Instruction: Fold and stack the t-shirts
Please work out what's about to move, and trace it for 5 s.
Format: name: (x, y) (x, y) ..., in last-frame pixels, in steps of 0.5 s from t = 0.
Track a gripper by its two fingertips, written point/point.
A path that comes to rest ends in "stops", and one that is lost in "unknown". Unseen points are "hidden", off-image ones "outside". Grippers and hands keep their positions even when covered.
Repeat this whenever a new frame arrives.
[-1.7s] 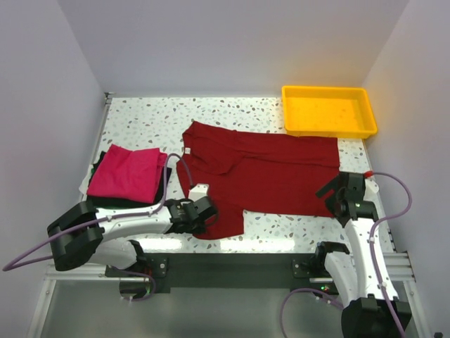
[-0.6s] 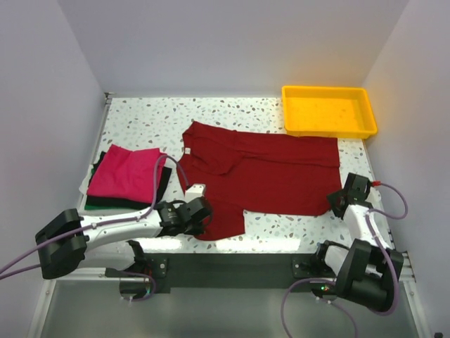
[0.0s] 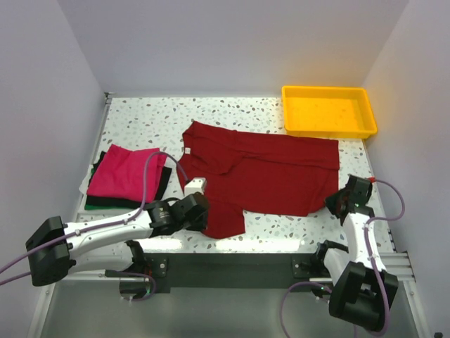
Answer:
dark red t-shirt: (255, 177) (257, 172) (258, 165) (259, 158) (259, 157) (259, 157) (257, 157) (249, 164) (243, 171) (240, 170) (239, 169)
robot's left gripper: (206, 222)/(206, 222) (209, 194)/(209, 194) (207, 162)/(207, 162) (204, 136)/(204, 136) (192, 126)/(212, 122) (197, 141)/(217, 137) (206, 151)/(225, 147) (212, 129)/(229, 125) (227, 115)/(243, 111) (225, 115)/(241, 110) (214, 103)/(235, 100)
robot's right gripper: (326, 202)/(326, 202) (326, 195)/(326, 195) (328, 177)/(328, 177) (332, 169)/(332, 169) (332, 155)/(343, 165) (298, 159)/(318, 169) (292, 165)/(312, 174) (251, 196)/(271, 201) (206, 229)/(226, 223) (204, 229)/(225, 221) (242, 192)/(265, 192)

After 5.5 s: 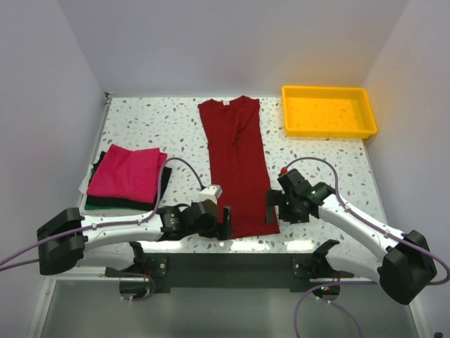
dark red t-shirt: (239, 169) (239, 169) (239, 169) (239, 172) (236, 167) (234, 159) (235, 151) stops
robot's left gripper: (211, 227)/(232, 231) (211, 237)/(227, 238) (220, 231)/(220, 231) (217, 239)/(217, 239) (217, 239)/(217, 239) (219, 185)/(219, 185) (215, 156)/(215, 156) (212, 152)/(212, 152) (193, 156)/(215, 152) (212, 163)/(232, 161) (206, 131)/(226, 128)
robot's right gripper: (266, 221)/(289, 221) (267, 232)/(286, 232) (275, 235)/(281, 235) (277, 241)/(277, 241) (270, 231)/(270, 231) (258, 177)/(258, 177) (259, 151)/(259, 151) (256, 146)/(259, 146) (254, 154)/(277, 156) (258, 181)/(279, 184) (262, 175)/(284, 178)

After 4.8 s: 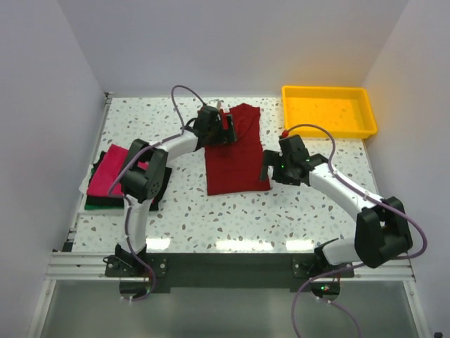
dark red t-shirt: (234, 149) (234, 149) (234, 149) (234, 149) (235, 156) (236, 172) (236, 165) (232, 159) (230, 156) stops
robot's left gripper: (217, 140)/(236, 137) (203, 130)/(225, 128) (199, 197)/(216, 196) (211, 192)/(219, 191) (217, 204)/(217, 204) (220, 220)/(220, 220) (211, 177)/(211, 177) (205, 145)/(205, 145) (191, 146)/(210, 141) (191, 154)/(211, 149) (197, 158)/(213, 155)
robot's right gripper: (260, 178)/(282, 181) (260, 178)/(282, 181) (260, 182)/(276, 184) (264, 188)/(272, 189) (271, 197)/(271, 197) (278, 211)/(278, 211) (267, 162)/(267, 162) (261, 135)/(261, 135) (250, 133)/(262, 135) (256, 140)/(276, 143) (266, 169)/(285, 173)

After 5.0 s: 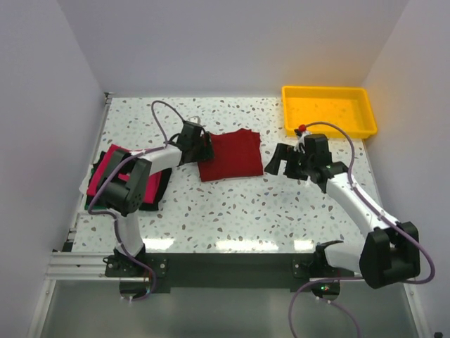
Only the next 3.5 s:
dark red t-shirt: (229, 156) (219, 158) (196, 166) (160, 168) (149, 157) (141, 160) (136, 165) (136, 165)
robot's left gripper: (197, 158)/(213, 155) (204, 152)/(204, 152) (180, 146)/(181, 146) (150, 149)/(150, 149) (141, 133)/(141, 133) (118, 144)/(118, 144) (89, 147)/(108, 159) (123, 124)/(151, 119)
robot's right gripper: (266, 169)/(285, 173) (277, 172)/(298, 176) (277, 176)/(299, 180) (276, 177)/(297, 181) (276, 179)/(297, 183) (277, 179)/(299, 184) (277, 180)/(299, 185) (283, 173)/(306, 178)

